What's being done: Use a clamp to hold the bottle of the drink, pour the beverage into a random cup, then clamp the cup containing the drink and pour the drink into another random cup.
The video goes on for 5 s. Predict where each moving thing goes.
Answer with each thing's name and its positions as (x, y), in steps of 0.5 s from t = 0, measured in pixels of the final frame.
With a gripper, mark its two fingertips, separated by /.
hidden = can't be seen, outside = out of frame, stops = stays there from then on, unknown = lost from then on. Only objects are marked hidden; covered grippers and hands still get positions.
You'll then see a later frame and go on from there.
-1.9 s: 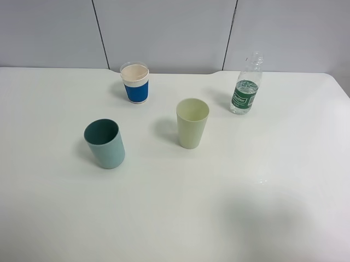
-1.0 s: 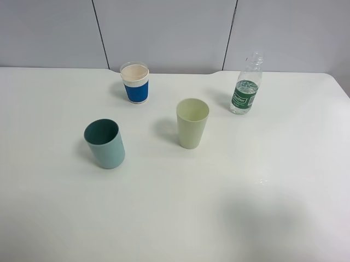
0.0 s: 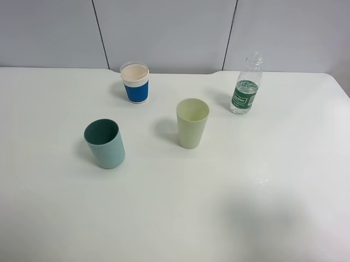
black robot gripper: outside outside outside outside outside outside (315, 92)/(323, 81) (293, 98)/(302, 86) (270, 105)/(279, 96) (248, 105)/(259, 98) (225, 100)/(237, 94)

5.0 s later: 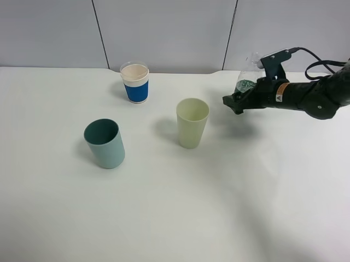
clear bottle with green label: (247, 85) (245, 84) (243, 85) (245, 77) (238, 65) (217, 42) (199, 32) (185, 35) (173, 39) (169, 42) (167, 40)
black robot gripper: (223, 100)/(236, 93) (222, 98)/(235, 92) (227, 97)/(236, 90) (228, 91)/(238, 84) (217, 81)/(228, 70) (193, 61)/(205, 47) (173, 55)/(185, 38) (164, 60)/(177, 42) (162, 63)/(177, 43) (164, 63)/(177, 45) (165, 58)/(176, 39)

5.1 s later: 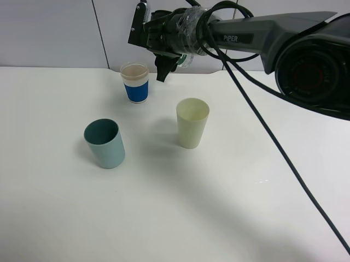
black robot gripper: (165, 57)/(176, 38) (168, 53)/(175, 33) (171, 50)/(173, 30) (172, 49)/(171, 29) (174, 48)/(170, 28) (175, 47)/(169, 27) (176, 46)/(168, 27) (176, 46)/(168, 27) (176, 47)/(169, 28) (177, 50)/(169, 31) (178, 53)/(169, 34)

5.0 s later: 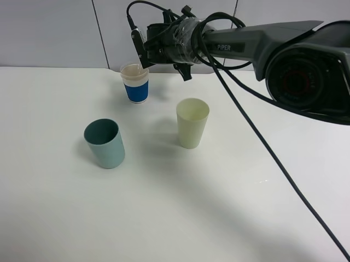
black robot gripper: (178, 53)/(169, 34) (178, 52)/(169, 33) (179, 51)/(168, 32) (179, 50)/(168, 32) (179, 48)/(167, 31) (179, 46)/(167, 30) (179, 44)/(166, 28) (179, 42)/(166, 26) (179, 39)/(165, 24) (179, 37)/(164, 23) (179, 35)/(163, 21)

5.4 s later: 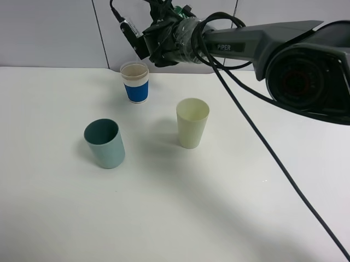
clear bottle with green label: (166, 32) (201, 12) hidden hidden hidden hidden (291, 38) (283, 38) (278, 44) (267, 56) (255, 70)
black robot gripper: (178, 34)/(162, 20) (194, 22)/(175, 17) outside outside outside outside (267, 39)/(284, 27) (259, 48)/(273, 33) (254, 65)/(263, 52) (244, 78)/(251, 66) (233, 91)/(239, 79)

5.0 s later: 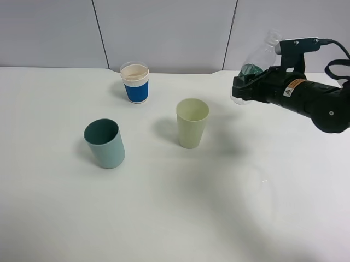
clear bottle with green label: (255, 69) (256, 83) (257, 92) (257, 96) stops
black robot gripper: (233, 90)/(239, 78) (232, 102)/(239, 91) (232, 111)/(240, 100) (235, 112)/(241, 101) (240, 99)/(242, 88) (245, 86)/(242, 75) (275, 43)/(268, 29) outside outside outside outside

